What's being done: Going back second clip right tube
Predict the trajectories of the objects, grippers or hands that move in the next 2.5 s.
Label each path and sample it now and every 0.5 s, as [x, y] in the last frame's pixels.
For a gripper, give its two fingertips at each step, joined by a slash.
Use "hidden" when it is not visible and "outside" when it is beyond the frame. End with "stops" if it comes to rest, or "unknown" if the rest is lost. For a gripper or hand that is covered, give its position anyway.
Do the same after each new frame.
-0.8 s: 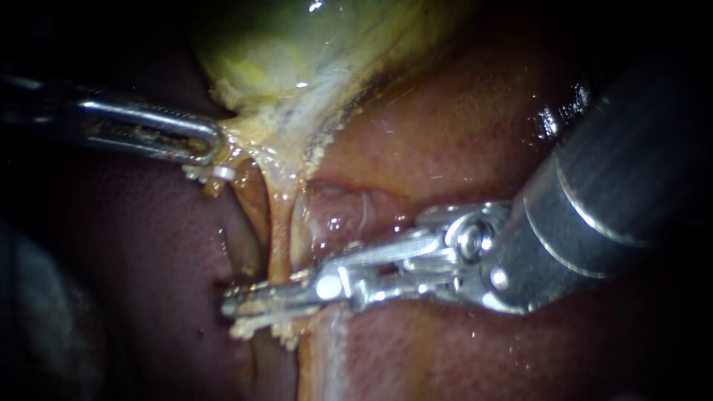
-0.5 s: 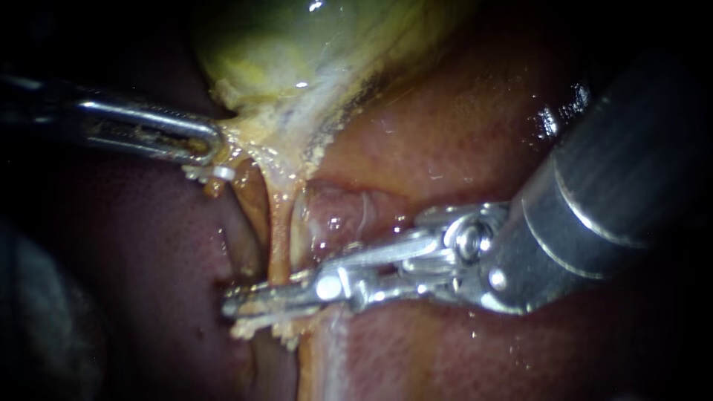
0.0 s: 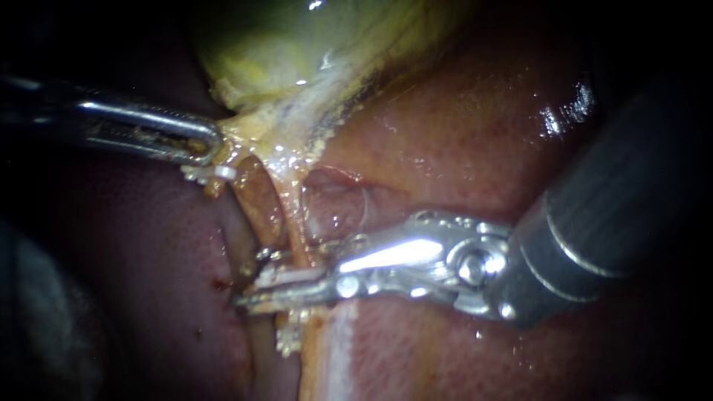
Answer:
white surgical clip: [290, 275] [292, 274] [294, 273] [296, 272] [305, 275] [316, 281]
green gallbladder: [320, 59] [319, 59] [319, 58] [319, 58] [326, 62] [336, 67]
left gripper: [222, 138]/[216, 156] [221, 139]/[215, 156] [220, 139]/[214, 157] [220, 140]/[215, 158] [239, 142]/[233, 160] [264, 144]/[257, 163]
right gripper: [257, 256]/[236, 302] [308, 239]/[293, 297] [359, 222]/[350, 292] [404, 202]/[400, 280] [427, 188]/[426, 268] [429, 188]/[429, 268]

